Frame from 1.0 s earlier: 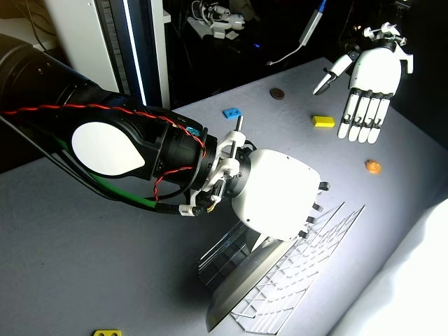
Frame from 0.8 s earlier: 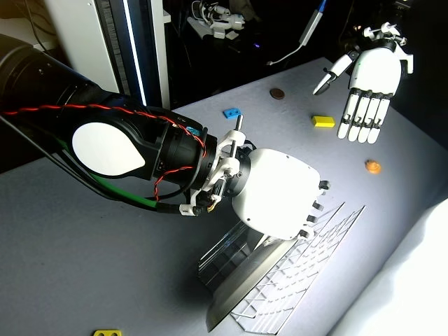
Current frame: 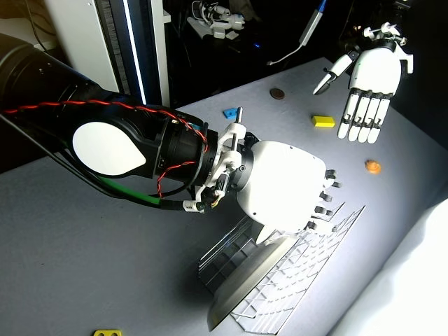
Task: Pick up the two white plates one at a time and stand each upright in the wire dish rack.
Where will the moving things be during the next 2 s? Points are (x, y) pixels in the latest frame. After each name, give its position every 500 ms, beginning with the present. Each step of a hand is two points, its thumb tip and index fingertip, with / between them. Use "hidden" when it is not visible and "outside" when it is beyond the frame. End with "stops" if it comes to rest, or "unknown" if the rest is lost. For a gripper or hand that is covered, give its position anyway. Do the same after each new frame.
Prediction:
left robot hand: (291, 169)/(339, 186) (303, 160)/(358, 173) (314, 150)/(378, 160) (306, 113)/(362, 106) (296, 81)/(342, 56)
right robot hand: (314, 94)/(341, 137) (313, 93)/(338, 137) (311, 93)/(335, 136) (308, 90)/(327, 134) (305, 86)/(319, 132)

